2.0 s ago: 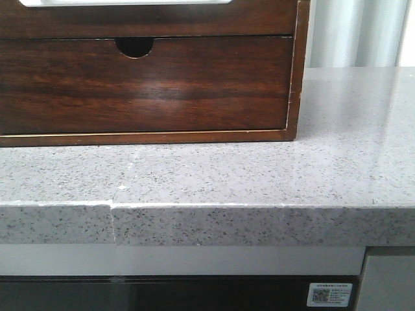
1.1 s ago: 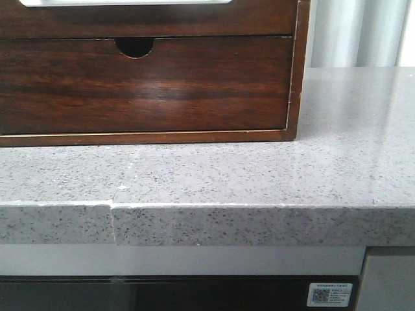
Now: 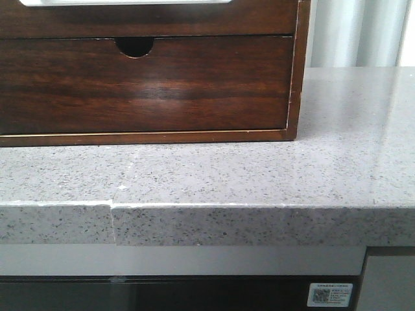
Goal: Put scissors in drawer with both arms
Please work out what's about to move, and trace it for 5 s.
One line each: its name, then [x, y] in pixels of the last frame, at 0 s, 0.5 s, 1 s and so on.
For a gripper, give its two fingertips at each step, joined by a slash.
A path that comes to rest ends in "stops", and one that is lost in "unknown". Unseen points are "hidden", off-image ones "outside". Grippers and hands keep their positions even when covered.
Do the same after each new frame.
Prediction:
dark wooden drawer with white handle: [148, 17] [148, 17] [148, 17] [148, 17] [148, 17] [148, 17] [148, 17] [148, 17] [148, 17] [151, 17] [158, 21]
left gripper: outside outside outside outside outside outside outside [54, 13]/[42, 4] [61, 6]/[51, 0] [62, 3]/[53, 0] outside

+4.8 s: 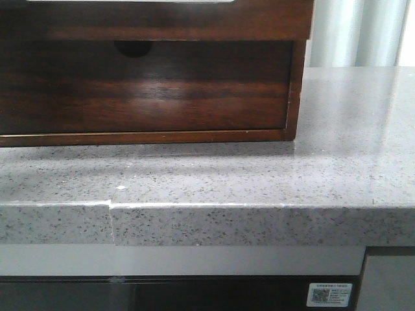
dark wooden drawer with white handle: [154, 19] [162, 25] [169, 29] stops

